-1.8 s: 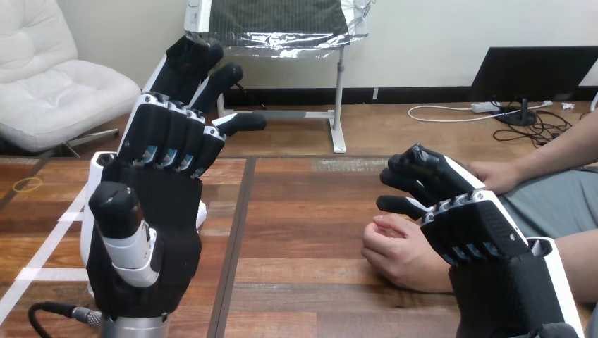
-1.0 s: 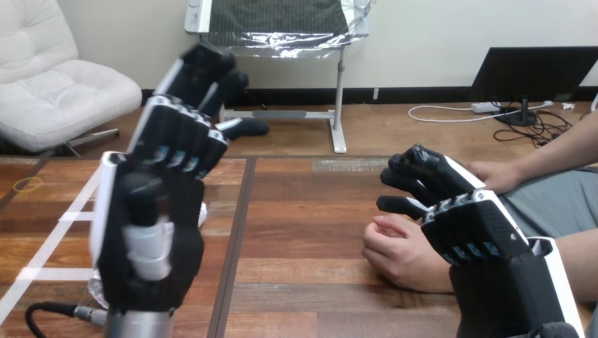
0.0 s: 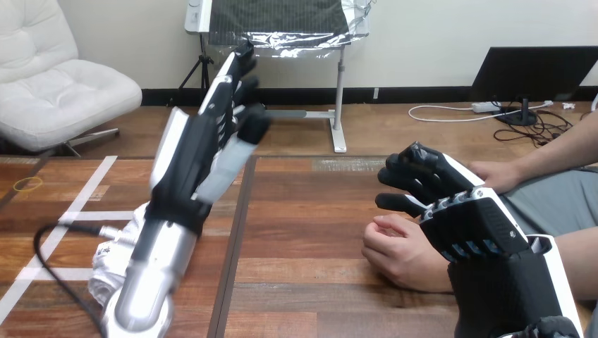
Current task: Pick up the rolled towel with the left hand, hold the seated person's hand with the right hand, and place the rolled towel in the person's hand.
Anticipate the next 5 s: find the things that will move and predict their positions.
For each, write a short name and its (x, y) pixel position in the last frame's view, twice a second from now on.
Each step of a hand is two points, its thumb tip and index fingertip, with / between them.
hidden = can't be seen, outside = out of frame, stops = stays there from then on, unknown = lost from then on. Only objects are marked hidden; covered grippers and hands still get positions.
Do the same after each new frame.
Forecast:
left robot hand: (262, 112)/(249, 43) (266, 105)/(241, 50) (271, 98)/(234, 56) (270, 106)/(226, 70) (263, 131)/(215, 91) (241, 157)/(191, 113) (229, 156)/(175, 118) (223, 158)/(164, 123) (218, 162)/(154, 130) (222, 153)/(156, 121) (234, 141)/(166, 112)

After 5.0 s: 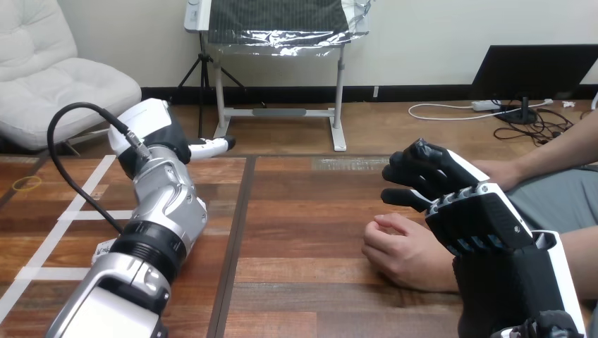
left robot hand: (234, 141)/(166, 112) (234, 158)/(166, 130) (234, 172)/(164, 144) (232, 182)/(162, 153) (228, 194)/(160, 164) (221, 215)/(154, 184) (220, 222)/(154, 190) (219, 224)/(156, 192) (217, 225)/(158, 194) (213, 230)/(164, 194) (211, 235)/(172, 193)
right robot hand: (552, 319)/(408, 148) (552, 319)/(408, 148) (552, 319)/(408, 148) (553, 319)/(409, 148) (555, 319)/(411, 147) (557, 319)/(414, 147) (562, 320)/(416, 146) (566, 324)/(419, 145) (569, 330)/(420, 144) (572, 335)/(423, 144) (575, 337)/(427, 144)

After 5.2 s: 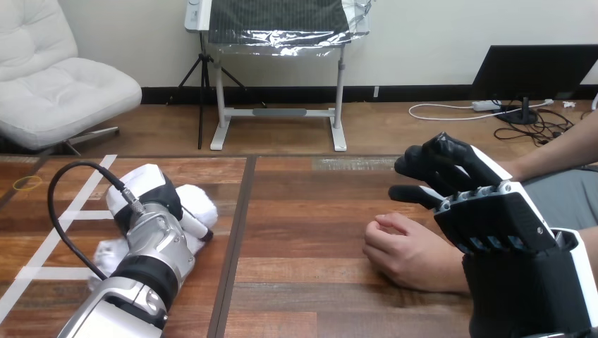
rolled white towel: (156, 239) (166, 240) (177, 240) (187, 243) (197, 247) (207, 252) (221, 254) (229, 245) (233, 221) (224, 168) (212, 106)
left robot hand: (211, 236)/(176, 191) (221, 233)/(183, 190) (231, 229)/(190, 189) (239, 226)/(197, 187) (246, 223)/(205, 186) (256, 221)/(215, 185) (268, 220)/(227, 184) (278, 207)/(233, 171) (283, 178)/(232, 140) (278, 126)/(218, 77) (270, 58)/(194, 0)
right robot hand: (575, 337)/(427, 144) (566, 337)/(423, 147) (557, 337)/(418, 150) (539, 327)/(412, 154) (509, 308)/(402, 164) (483, 298)/(395, 179) (454, 292)/(393, 191) (432, 283)/(399, 186) (422, 264)/(412, 165) (423, 239)/(425, 140) (426, 218)/(435, 113)

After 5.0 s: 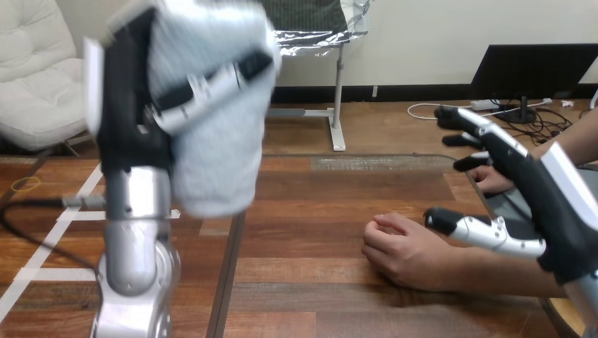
rolled white towel: (212, 106) (197, 49) (193, 39) (188, 42) (189, 51) (190, 59) (189, 64) (189, 64) (188, 67) (185, 71) (182, 74)
left robot hand: (270, 58)/(194, 0) (252, 0)/(168, 0) (246, 0)/(163, 0) (239, 0)/(158, 0) (241, 0)/(159, 0) (244, 0)/(161, 0) (246, 0)/(163, 0) (246, 0)/(163, 0) (245, 0)/(162, 0) (241, 2)/(159, 0) (236, 4)/(155, 0)
right robot hand: (426, 218)/(435, 113) (429, 205)/(443, 96) (430, 221)/(438, 108) (428, 256)/(426, 153) (428, 276)/(420, 182) (432, 292)/(420, 203) (441, 306)/(427, 218) (446, 302)/(434, 217) (451, 302)/(438, 220) (450, 302)/(439, 222) (454, 302)/(443, 224)

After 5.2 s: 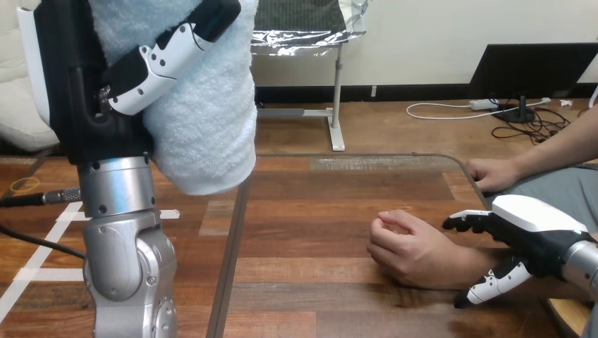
rolled white towel: (181, 76) (177, 78) (180, 83) (179, 93) (177, 93) (174, 92) (174, 92) (174, 92) (178, 96) (195, 116) (212, 137)
left robot hand: (235, 5)/(153, 0) (227, 7)/(148, 0) (230, 9)/(150, 0) (227, 21)/(149, 0) (225, 20)/(147, 0) (221, 19)/(144, 0) (221, 19)/(144, 0) (221, 20)/(144, 0) (225, 23)/(148, 0) (241, 52)/(173, 21) (256, 80)/(197, 42)
right robot hand: (456, 303)/(444, 225) (461, 307)/(448, 233) (465, 312)/(456, 244) (468, 317)/(459, 249) (473, 322)/(460, 253) (477, 322)/(462, 255) (476, 317)/(465, 253) (474, 310)/(468, 251) (474, 304)/(470, 246) (471, 294)/(470, 235) (468, 284)/(471, 225)
human hand on the left: (379, 215)/(380, 224) (381, 215)/(381, 224) (381, 215)/(381, 224) (380, 216)/(380, 225) (378, 217)/(380, 227) (377, 218)/(379, 227) (378, 218)/(379, 227) (378, 218)/(379, 227) (378, 218)/(379, 226) (378, 205)/(368, 223) (378, 193)/(358, 219)

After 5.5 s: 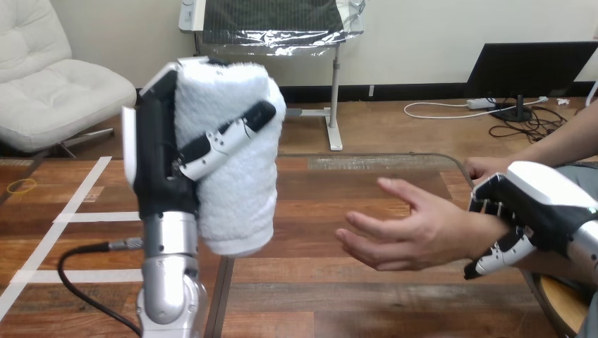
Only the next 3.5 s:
rolled white towel: (229, 157) (248, 175) (268, 188) (287, 198) (298, 190) (302, 181) (297, 182) (297, 185)
left robot hand: (272, 108)/(222, 63) (291, 130)/(246, 87) (308, 144)/(267, 105) (324, 151)/(286, 118) (337, 142)/(299, 109) (340, 131)/(301, 97) (334, 131)/(296, 100) (332, 134)/(295, 105)
right robot hand: (465, 274)/(471, 215) (456, 262)/(464, 203) (447, 255)/(455, 196) (438, 250)/(447, 192) (430, 249)/(438, 191) (421, 244)/(430, 188) (416, 237)/(424, 181) (413, 235)/(423, 179)
human hand on the left: (378, 181)/(347, 216) (370, 166)/(339, 208) (357, 163)/(326, 209) (342, 168)/(309, 217) (335, 178)/(294, 226) (329, 177)/(284, 218) (325, 177)/(275, 203) (324, 179)/(276, 201)

